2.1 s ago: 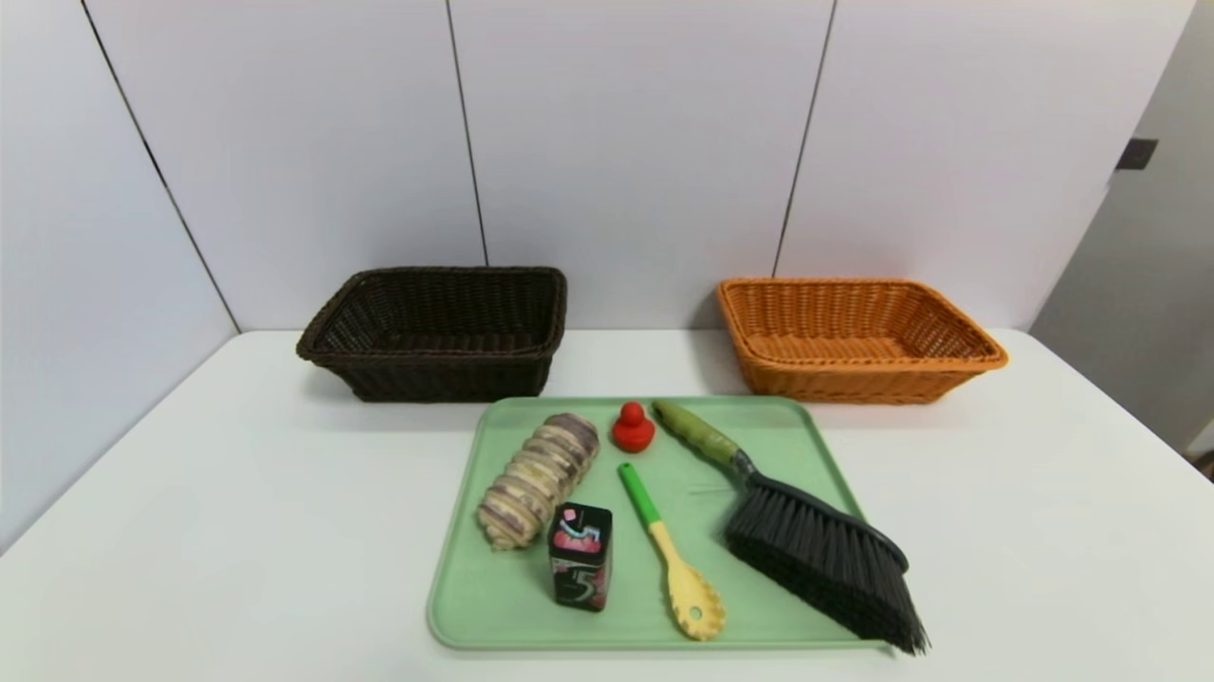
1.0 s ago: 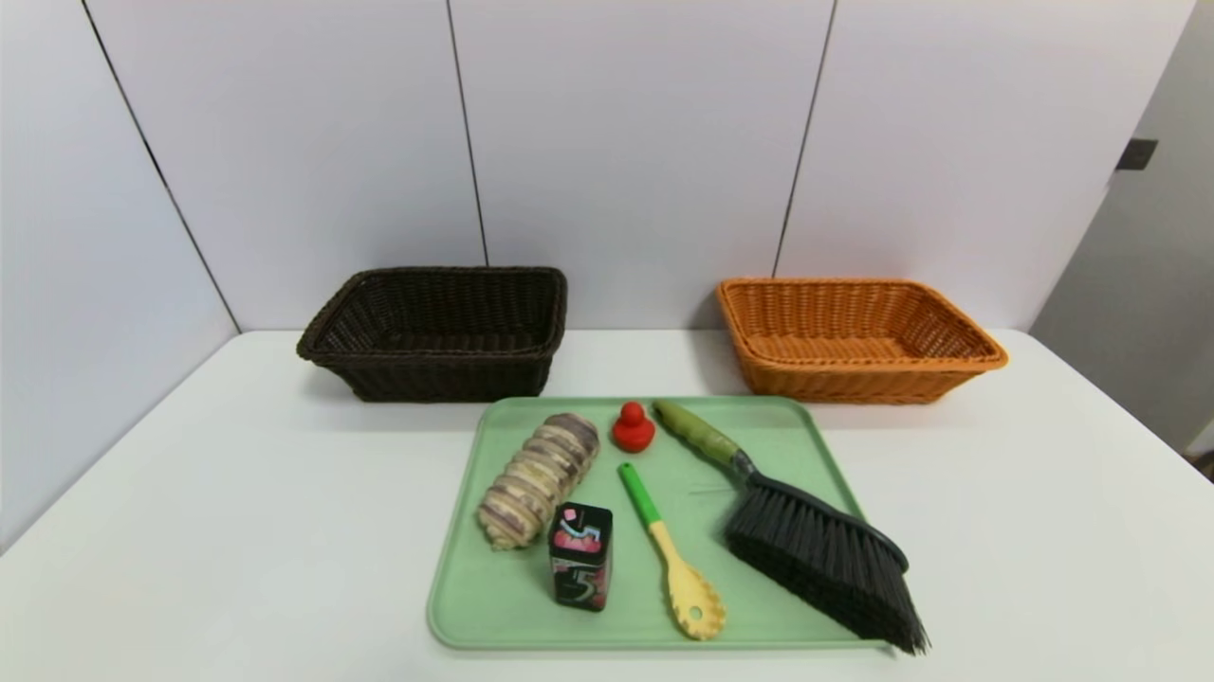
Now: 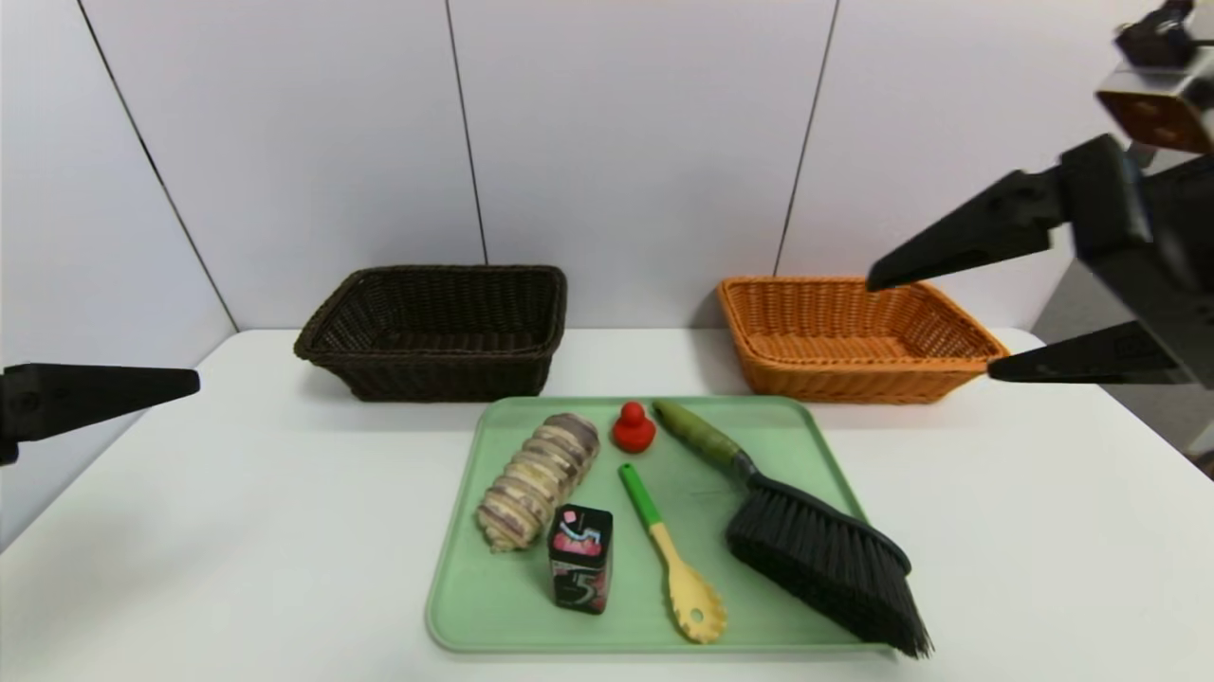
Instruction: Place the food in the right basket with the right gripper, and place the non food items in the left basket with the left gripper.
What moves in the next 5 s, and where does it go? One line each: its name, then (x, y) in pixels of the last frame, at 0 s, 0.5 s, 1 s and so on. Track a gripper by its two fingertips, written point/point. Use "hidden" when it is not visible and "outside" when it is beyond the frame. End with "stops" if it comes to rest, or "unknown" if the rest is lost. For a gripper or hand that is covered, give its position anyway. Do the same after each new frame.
black gum box: (580, 557) (580, 557) (580, 557) (580, 557) (580, 557) (583, 557) (592, 557) (613, 521) (710, 359) (796, 253) (823, 291)
robot's left gripper: (62, 393)/(182, 375) (179, 407)/(287, 391) (248, 461)/(359, 454) (248, 469)/(362, 458) (254, 473)/(367, 464) (253, 479)/(366, 469) (248, 484)/(361, 475) (237, 496)/(352, 488) (215, 528)/(332, 524) (223, 530)/(339, 528) (232, 528)/(346, 527)
robot's right gripper: (869, 287)/(990, 369) (626, 443)/(769, 487) (567, 507)/(705, 536) (519, 510)/(647, 530) (521, 537)/(644, 550) (527, 560)/(647, 568) (563, 559)/(618, 563) (567, 539)/(622, 541) (650, 334)/(697, 345) (793, 225)/(830, 244) (816, 278)/(849, 295)

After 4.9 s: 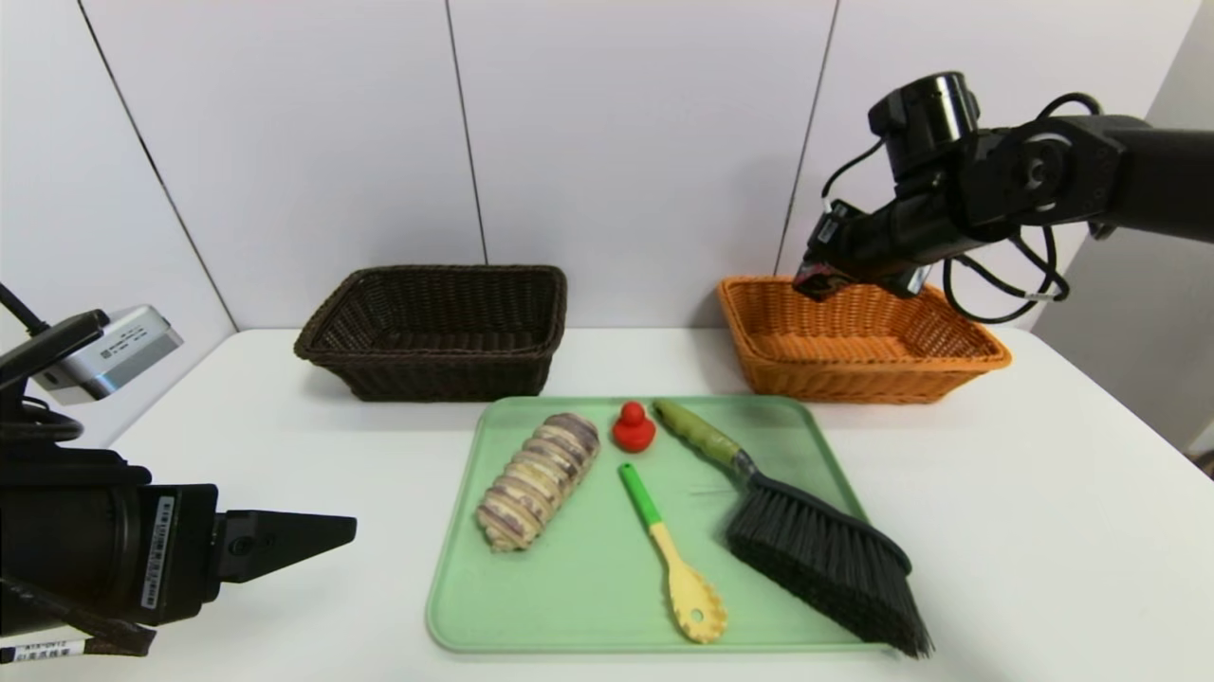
black gum box: (827, 277) (813, 332) (818, 336) (826, 337) (831, 337) (831, 337) hidden (831, 337) hidden hidden hidden
robot's left gripper: (230, 527)/(345, 526) (236, 531)/(349, 531) (244, 536)/(354, 537) (242, 536)/(353, 536) (237, 532)/(347, 531) (226, 525)/(335, 523) (261, 506)/(369, 513) (287, 521)/(397, 538) (268, 535)/(378, 556) (262, 546)/(373, 565) (253, 552)/(364, 571)
robot's right gripper: (818, 260)/(852, 277) (803, 310)/(840, 327) (799, 311)/(857, 338) (806, 268)/(876, 300) (782, 282)/(882, 308) (755, 310)/(868, 329) (782, 398)/(909, 398) (743, 468)/(868, 441) (656, 513)/(766, 473) (613, 514)/(708, 477) (611, 534)/(700, 498)

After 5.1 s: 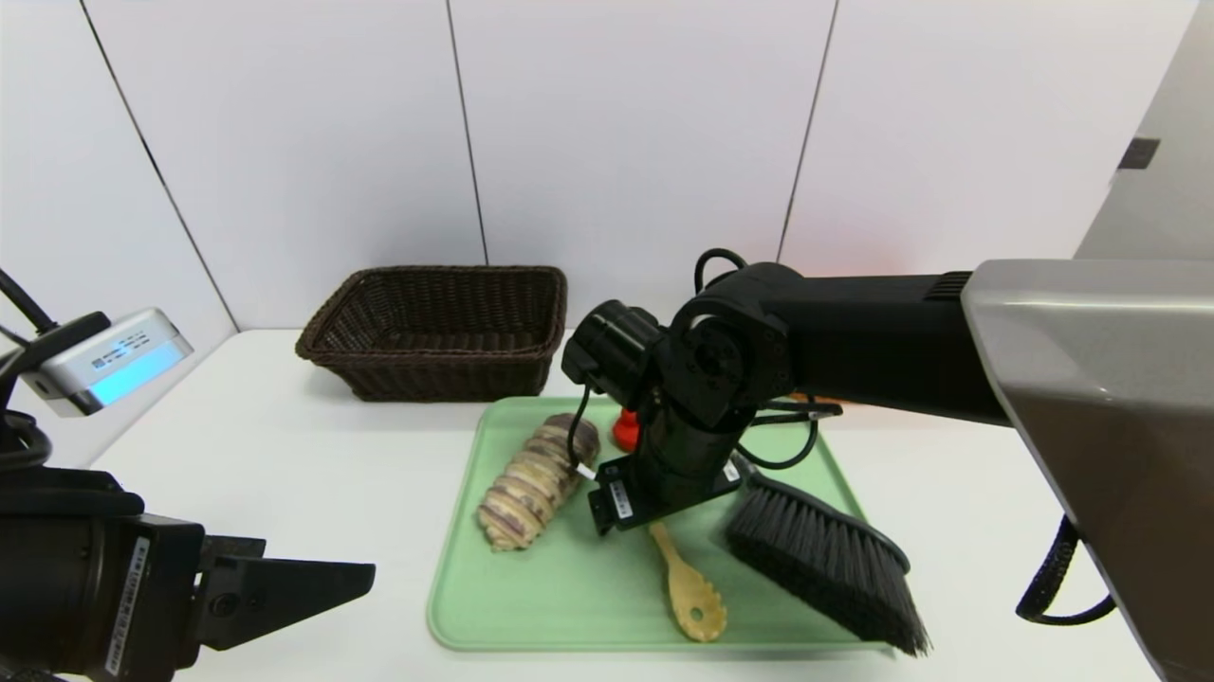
yellow pasta spoon with green handle: (673, 557) (674, 557) (680, 549) (657, 467) (558, 272) (520, 216) (548, 237) (527, 246) (523, 277) (520, 313) (518, 314)
robot's left gripper: (251, 554)/(362, 573) (240, 561)/(351, 581) (226, 566)/(337, 588) (202, 592)/(314, 618) (202, 606)/(314, 634) (193, 617)/(307, 644) (192, 617)/(307, 642) (193, 622)/(308, 648) (194, 620)/(308, 650) (198, 603)/(311, 631) (230, 499)/(346, 508)
robot's right gripper: (612, 535)/(700, 499) (643, 538)/(686, 519) (669, 531)/(675, 528) (642, 436)/(649, 434) (542, 237)/(550, 237) (521, 193)/(528, 193) (546, 219)/(552, 219) (524, 232)/(530, 231) (500, 246)/(532, 242) (486, 235)/(553, 222) (550, 134)/(646, 117)

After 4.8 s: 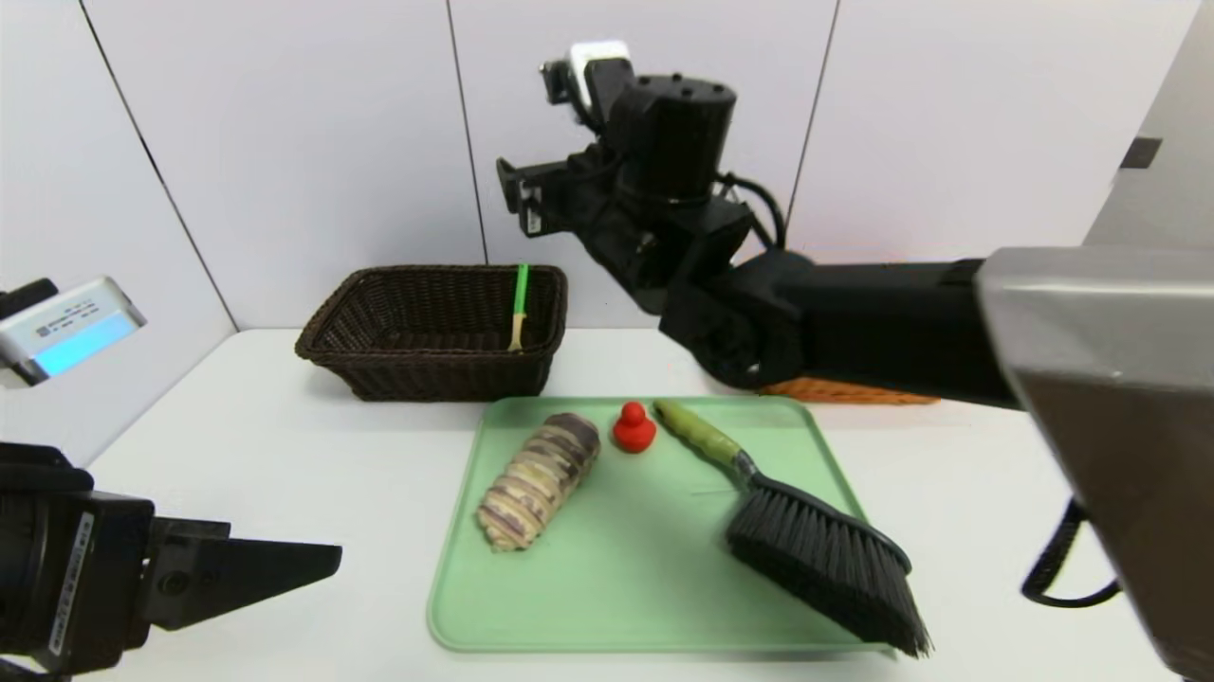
robot's left gripper: (214, 536)/(327, 553) (241, 506)/(358, 515) (180, 574)/(294, 598) (125, 660)/outside (112, 668)/outside (100, 674)/outside (89, 670)/outside (85, 669)/outside (76, 672)/outside stops
robot's right gripper: (510, 163)/(595, 148) (623, 190)/(722, 187) (603, 299)/(701, 319) (516, 382)/(617, 388) (504, 420)/(602, 425) (491, 439)/(588, 442) (494, 452)/(590, 453) (497, 455)/(592, 455) (497, 462)/(591, 461) (511, 466)/(576, 465) (545, 468)/(550, 468)

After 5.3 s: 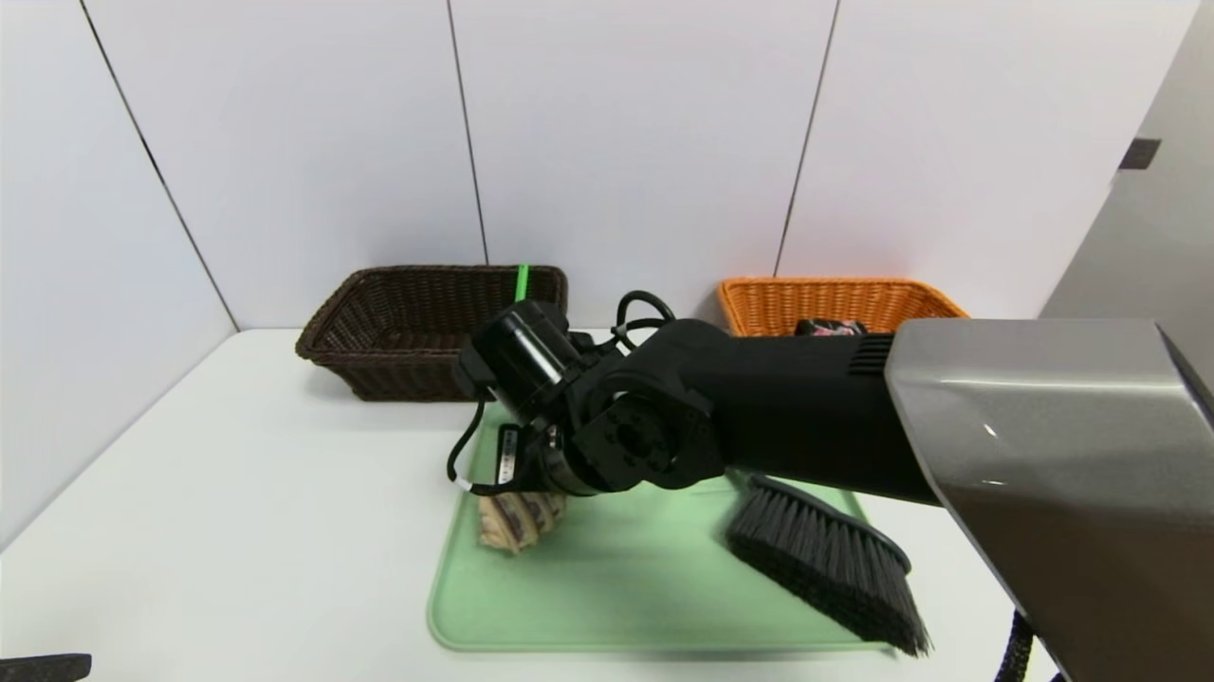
striped bread roll: (539, 483) (532, 448) (632, 290) (723, 278) (814, 267) (824, 290) (835, 313) (840, 326) stops
robot's left gripper: (71, 676)/outside (73, 672)/outside (85, 670)/outside (100, 672)/outside (98, 671)/outside (104, 670)/outside (114, 663)/outside (111, 663)/outside (141, 592)/(229, 650) (247, 491)/(342, 530) (406, 411)/(522, 406)
robot's right gripper: (547, 465)/(551, 465) (524, 427)/(529, 426) (632, 270)/(637, 271) (800, 187)/(804, 189) (829, 259)/(832, 261) (839, 300)/(843, 302) (834, 307)/(857, 317) (818, 294)/(874, 318) (827, 260)/(912, 286) (958, 229)/(1095, 225) (1111, 256)/outside

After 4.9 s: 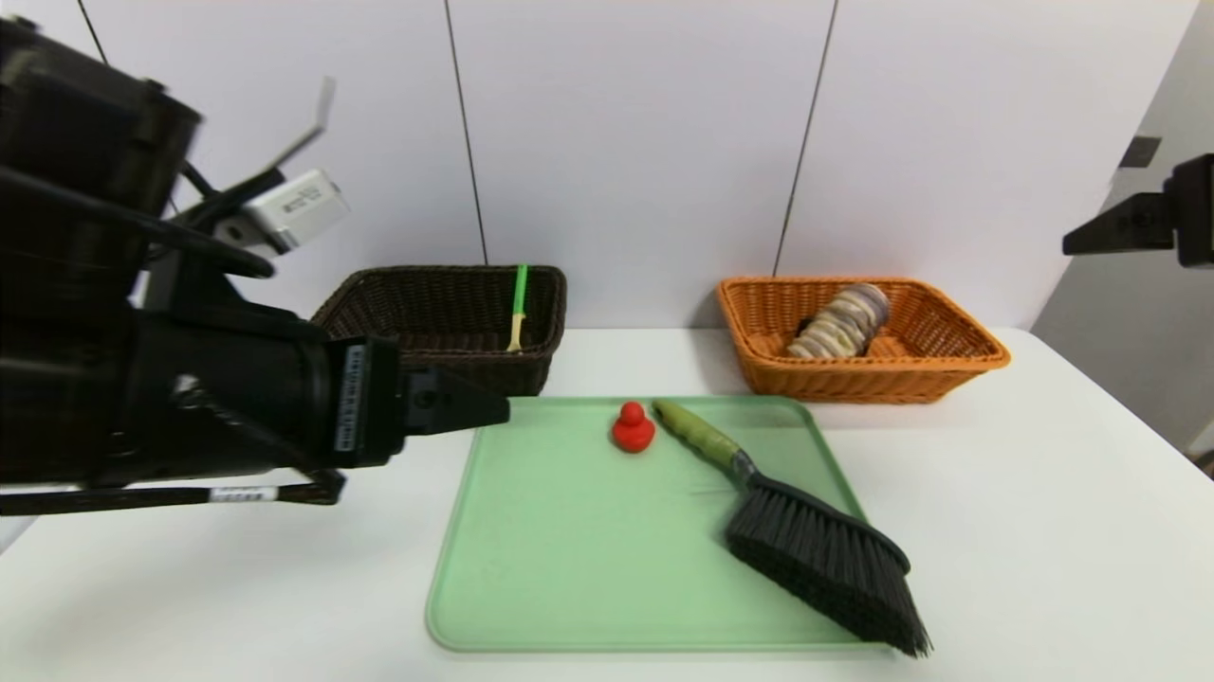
robot's left gripper: (384, 414)/(499, 409) (512, 426)/(621, 425) (578, 461)/(684, 472) (580, 457)/(681, 471) (599, 452)/(695, 466) (593, 440)/(684, 453) (592, 433)/(680, 445) stops
robot's right gripper: (1087, 249)/outside outside outside outside outside outside outside outside outside stops

